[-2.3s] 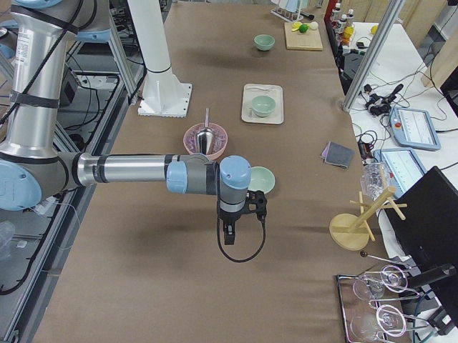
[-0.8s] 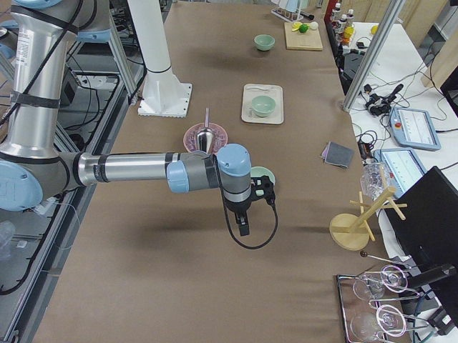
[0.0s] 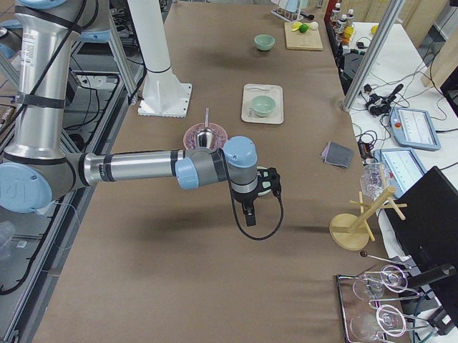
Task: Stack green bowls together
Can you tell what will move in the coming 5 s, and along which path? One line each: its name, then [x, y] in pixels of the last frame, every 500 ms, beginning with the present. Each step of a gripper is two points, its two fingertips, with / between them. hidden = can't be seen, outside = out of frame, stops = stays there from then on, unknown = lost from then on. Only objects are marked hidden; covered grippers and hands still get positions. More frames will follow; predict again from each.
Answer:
light green bowl: [264, 42] [264, 42] [264, 42] [264, 42] [264, 42] [264, 42] [264, 42] [264, 42] [264, 43] [265, 43] [265, 53]
robot's left gripper: outside outside/[258, 2] [262, 13]/[262, 18] [265, 23]/[264, 29] [265, 28]/[263, 34] [265, 31]/[263, 37] [265, 32]/[263, 38] [265, 34]/[263, 39] [264, 37]/[264, 38] [263, 38]/[263, 38] [264, 42]/[264, 43]
robot's right gripper: [246, 200]/[251, 222] [253, 191]/[255, 213] [256, 187]/[257, 207] [258, 186]/[259, 206] stops

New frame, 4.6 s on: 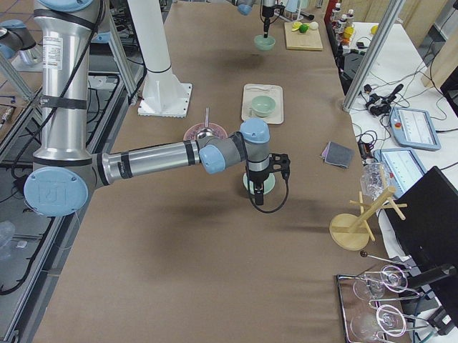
light green bowl: [265, 43] [265, 55] [265, 68] [264, 83] [264, 94] [264, 99] [265, 100] stops
robot's left gripper: [264, 38]/[264, 38] [263, 45]/[263, 46] [260, 64]/[260, 64] [258, 76]/[258, 76] [259, 87]/[260, 87] [260, 91]/[260, 92] [260, 92]/[261, 92] [261, 93]/[261, 94] stops

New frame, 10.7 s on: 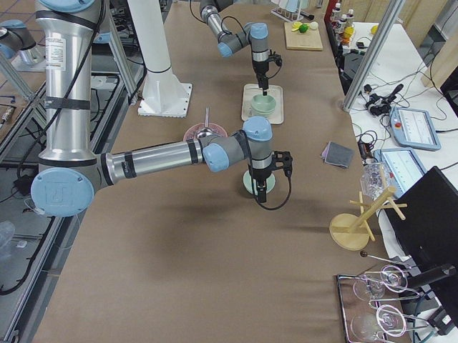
light green bowl: [259, 181] [259, 181] [259, 181] [259, 181] [259, 181] [259, 181] [259, 181] [259, 179] [260, 178] [263, 171] [271, 156]
robot's left gripper: [259, 88]/[263, 95] [252, 71]/[253, 77] [257, 47]/[255, 53] [260, 22]/[256, 27] [259, 19]/[255, 24] [259, 19]/[255, 24] [259, 19]/[255, 24] [259, 19]/[255, 24] [260, 18]/[255, 23] [263, 9]/[259, 14] outside
robot's right gripper: [261, 181]/[263, 201] [260, 181]/[261, 201] [261, 178]/[262, 197] [262, 178]/[263, 196] [260, 180]/[260, 198] [259, 184]/[259, 200] [258, 187]/[258, 199] [259, 188]/[259, 199] [259, 192]/[259, 193] [262, 185]/[262, 186] [269, 172]/[269, 173]

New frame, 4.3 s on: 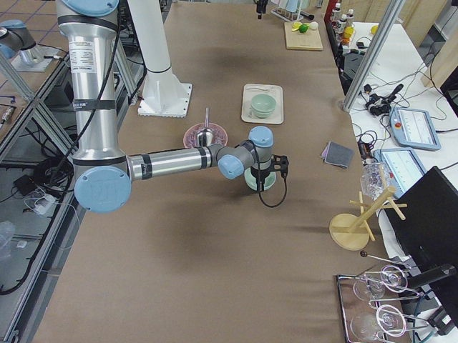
light green bowl: [260, 177] [268, 161] [276, 145] [277, 127] [278, 109] [277, 94] [271, 96] [265, 98] [265, 99] stops
robot's left gripper: [262, 14]/[258, 19] outside/[259, 1] outside stops
robot's right gripper: [260, 189]/[260, 190] [266, 178]/[266, 179] [275, 156]/[275, 157] [282, 127]/[281, 128] [278, 108]/[278, 109] [270, 101]/[270, 102] [263, 102]/[263, 102] [259, 105]/[259, 105] [258, 107]/[258, 107] stops

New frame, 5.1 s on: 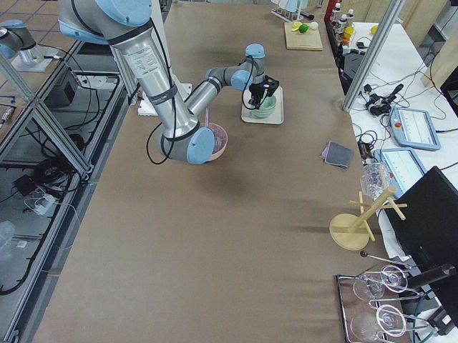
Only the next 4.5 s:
robot's right gripper: [258, 109]/[257, 109] [257, 109]/[257, 109] [257, 109]/[257, 109] [257, 109]/[257, 110] [258, 109]/[258, 110] [263, 101]/[257, 112] [270, 101]/[266, 114] [280, 124]/[278, 140] [271, 171]/[273, 191] [259, 197]/[263, 220]

